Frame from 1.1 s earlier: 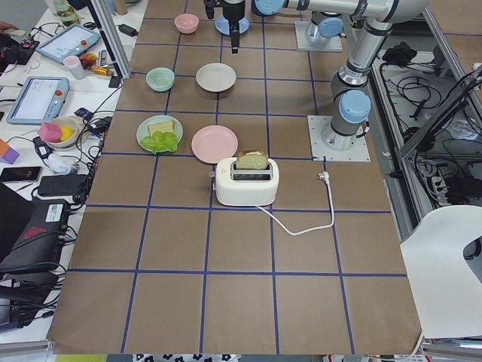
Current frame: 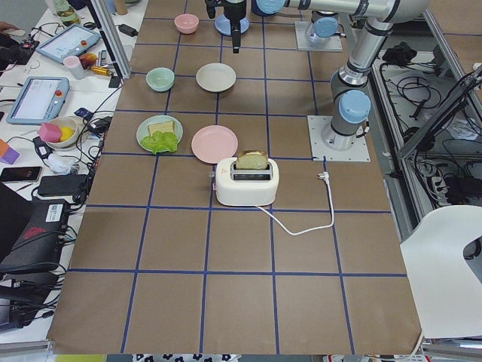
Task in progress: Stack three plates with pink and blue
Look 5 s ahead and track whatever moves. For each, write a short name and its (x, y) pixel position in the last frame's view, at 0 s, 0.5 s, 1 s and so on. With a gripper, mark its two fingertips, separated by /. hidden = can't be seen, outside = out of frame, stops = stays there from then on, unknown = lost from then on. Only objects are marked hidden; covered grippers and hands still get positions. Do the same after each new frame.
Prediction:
pink plate: (215, 144) (215, 144) (215, 144) (215, 144) (214, 139) (213, 134) (212, 116) (211, 82) (213, 73) stops
left gripper: (236, 54)/(236, 50) (230, 78)/(230, 74) (223, 103)/(223, 99) (217, 128)/(217, 124) (216, 123)/(216, 120) (216, 117)/(216, 115) (213, 99)/(213, 96) (209, 66)/(209, 64) (211, 58)/(211, 56) (209, 60)/(209, 58) (206, 63)/(206, 60)

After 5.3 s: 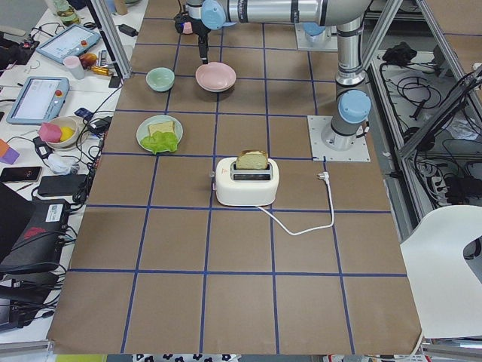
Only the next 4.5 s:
blue plate: (224, 16) (220, 25) (217, 39) (214, 54) (211, 68) (213, 72) stops
left gripper: (205, 64)/(205, 61) (221, 70)/(221, 67) (221, 69)/(221, 66) (219, 67)/(219, 64) (216, 66)/(216, 63) (215, 66)/(215, 63) (214, 67)/(214, 64) stops

